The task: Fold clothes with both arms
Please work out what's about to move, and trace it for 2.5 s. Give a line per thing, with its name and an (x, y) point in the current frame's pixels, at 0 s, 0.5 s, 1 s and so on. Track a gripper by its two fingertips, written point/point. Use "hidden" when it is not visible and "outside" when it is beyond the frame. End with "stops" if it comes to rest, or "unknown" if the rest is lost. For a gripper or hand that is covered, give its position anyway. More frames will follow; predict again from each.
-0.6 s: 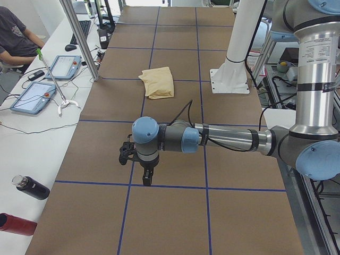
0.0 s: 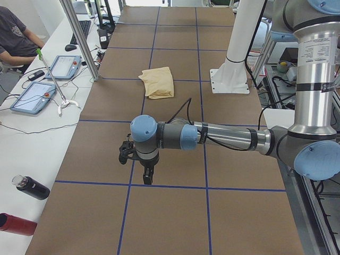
robot's left gripper: (150, 181)/(153, 162) (151, 180)/(154, 161) (150, 182)/(155, 163) (150, 190)/(156, 171) stops

